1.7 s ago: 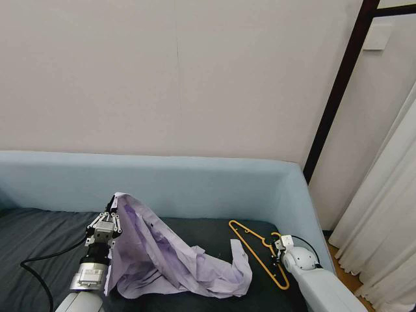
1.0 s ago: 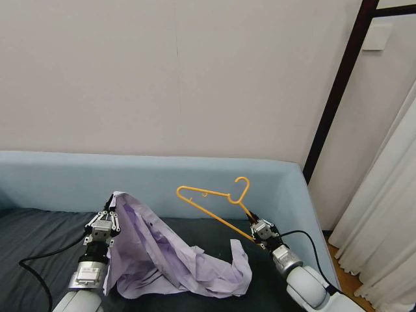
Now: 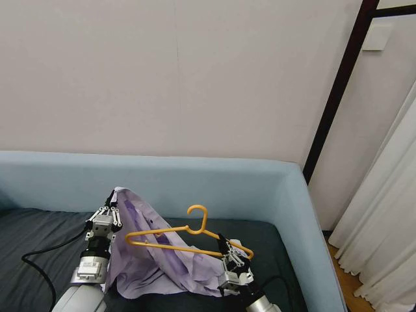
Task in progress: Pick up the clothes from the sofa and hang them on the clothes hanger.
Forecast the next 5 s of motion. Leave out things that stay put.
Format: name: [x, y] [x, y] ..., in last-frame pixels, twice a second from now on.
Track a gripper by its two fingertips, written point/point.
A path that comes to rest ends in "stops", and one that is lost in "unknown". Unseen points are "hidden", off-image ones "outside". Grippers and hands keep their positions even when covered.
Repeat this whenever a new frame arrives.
lavender shirt: [168, 253] [168, 253] [169, 253] [173, 255] [169, 255] [170, 255] [168, 252] [164, 253] [169, 243] [167, 249] [165, 255]
orange clothes hanger: [191, 239] [196, 228] [200, 218] [184, 219] [177, 216] [174, 218] [171, 215] [164, 217] [174, 201] [170, 208] [166, 215]
robot's left gripper: [114, 192]/[114, 192] [116, 193]/[116, 193] [117, 195]/[117, 195] [121, 199]/[121, 199] [129, 204]/[129, 204] [141, 209]/[141, 209] [151, 219]/[151, 219] [158, 222]/[158, 222] [150, 227]/[158, 229] [123, 237]/[147, 248] [126, 197]/[146, 222]
robot's right gripper: [220, 237]/[220, 238] [216, 230]/[215, 231] [225, 216]/[224, 217] [208, 219]/[207, 220] [203, 217]/[202, 218] [204, 220]/[203, 221] [199, 217]/[198, 218] [192, 219]/[192, 220] [203, 204]/[202, 205] [214, 185]/[213, 186] [204, 202]/[203, 202]

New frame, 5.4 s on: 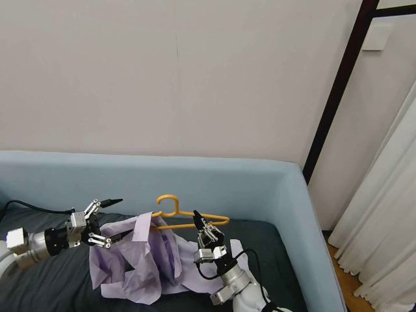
lavender shirt: [164, 260] [159, 264] [158, 267] [156, 268] [154, 265] [151, 261] [151, 260] [152, 259] [152, 258] [153, 253] [160, 242]
orange clothes hanger: [162, 220] [151, 227] [144, 233] [140, 232] [135, 224] [131, 216] [131, 213] stops
robot's left gripper: [121, 201]/[131, 229] [119, 220]/[125, 244] [122, 240]/[123, 251] [119, 245]/[119, 246] [114, 234]/[114, 235] [112, 225]/[112, 226] [113, 223]/[113, 224] [115, 222]/[115, 222] stops
robot's right gripper: [196, 213]/[196, 214] [182, 219]/[181, 219] [174, 220]/[173, 220] [170, 219]/[168, 221] [179, 236]/[164, 249] [184, 263]/[161, 281] [177, 270]/[156, 288] [170, 271]/[158, 279] [177, 267]/[177, 267] [195, 215]/[195, 215] [214, 173]/[213, 173]

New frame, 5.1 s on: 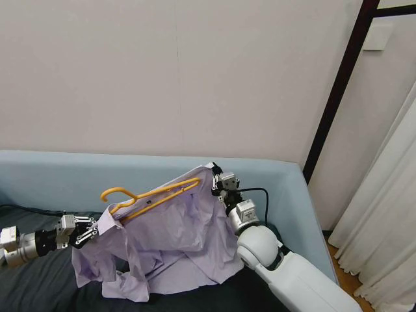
lavender shirt: [162, 239] [160, 237] [158, 239] [161, 238] [156, 242] [154, 240] [158, 242] [156, 242] [154, 255] [157, 263] [158, 263]
orange clothes hanger: [133, 212] [133, 210] [139, 207] [146, 206] [142, 209] [137, 205] [140, 208] [138, 207] [143, 225] [144, 236] [145, 236]
robot's left gripper: [115, 221]/[116, 222] [114, 218]/[114, 218] [122, 217]/[122, 217] [131, 217]/[131, 217] [123, 218]/[124, 219] [119, 215]/[119, 215] [123, 218]/[123, 219] [119, 215]/[119, 215] [121, 230]/[121, 231] [124, 239]/[124, 239] [124, 238]/[124, 239]
robot's right gripper: [214, 165]/[214, 165] [208, 156]/[208, 156] [167, 192]/[167, 192] [155, 223]/[155, 223] [159, 217]/[152, 226] [178, 197]/[157, 222] [189, 218]/[161, 237] [185, 194]/[159, 222] [205, 201]/[190, 229] [192, 217]/[183, 248] [190, 232]/[187, 245]

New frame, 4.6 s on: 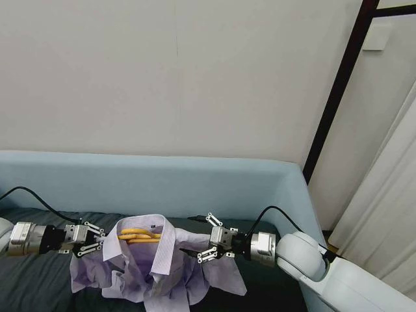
lavender shirt: [157, 264] [159, 263] [159, 264] [173, 241] [192, 226] [212, 212] [227, 202] [225, 204] [224, 204] [226, 201] [229, 206]
orange clothes hanger: [144, 237] [146, 235] [144, 238] [162, 196] [179, 170] [196, 147] [210, 130] [210, 131] [210, 131] [214, 129] [210, 132]
robot's left gripper: [123, 239]/[123, 240] [125, 238]/[125, 239] [125, 233]/[125, 233] [114, 189]/[117, 203] [100, 154]/[120, 175] [137, 181]/[160, 198] [176, 217]/[193, 247] [198, 220]/[206, 239] [216, 233]/[217, 236] [198, 211]/[198, 211] [181, 202]/[181, 203]
robot's right gripper: [191, 219]/[183, 248] [190, 234]/[188, 245] [189, 245]/[189, 248] [208, 208]/[207, 210] [234, 166]/[232, 168] [261, 158]/[259, 161] [256, 160]/[254, 162] [255, 159]/[253, 162] [253, 159]/[251, 161] [259, 156]/[257, 158] [255, 162]/[253, 164]

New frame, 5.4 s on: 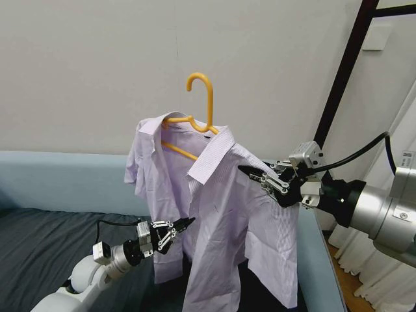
lavender shirt: [216, 208] [213, 209] [231, 209] [230, 212] [227, 211] [225, 211] [222, 211] [224, 202] [268, 176] [303, 169] [334, 168]
orange clothes hanger: [200, 129] [200, 129] [217, 131] [214, 136] [213, 138] [213, 139] [212, 141] [219, 129] [278, 90] [328, 80] [372, 79]
robot's left gripper: [191, 218]/[191, 218] [195, 226]/[196, 227] [168, 201]/[177, 214] [156, 159]/[179, 169] [179, 162]/[193, 168] [185, 164]/[187, 165] [197, 179]/[197, 179] [177, 177]/[183, 180] [150, 186]/[170, 192] [141, 186]/[167, 195] [139, 182]/[165, 191]
robot's right gripper: [245, 165]/[243, 167] [246, 163]/[244, 165] [259, 160]/[257, 162] [256, 164]/[254, 166] [253, 166]/[251, 168] [253, 166]/[251, 168] [250, 168]/[248, 169] [253, 162]/[250, 164] [308, 120]/[305, 121] [362, 95]/[359, 97] outside

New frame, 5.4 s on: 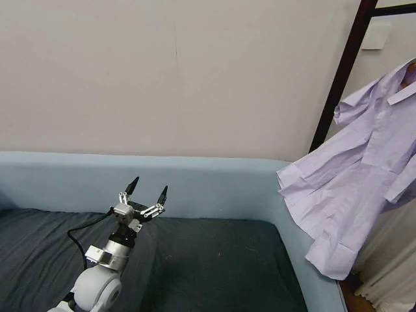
lavender shirt: [359, 166] [344, 157] [344, 118] [344, 118] [343, 117] [342, 118] [342, 121] [342, 124] [341, 125] stops
orange clothes hanger: [408, 77] [375, 68] [380, 39] [380, 39] [380, 39] [379, 40] [378, 43] [376, 46] stops
robot's left gripper: [139, 179]/[166, 187] [136, 181]/[162, 189] [129, 182]/[156, 189] [122, 181]/[149, 187] [120, 181]/[147, 187] [120, 180]/[147, 186] [116, 185]/[144, 191] [106, 193]/[135, 194] [105, 238]/[138, 234] [105, 243]/[138, 239] [107, 243]/[140, 239]
robot's right gripper: outside [395, 95]/[392, 95] [388, 61]/[385, 62] [375, 52]/[372, 53] [376, 54]/[373, 54] [375, 63]/[372, 63] [372, 55]/[353, 57] [352, 75]/[315, 75] [289, 190]/[260, 195] [309, 229]/[276, 230] [311, 228]/[278, 228]

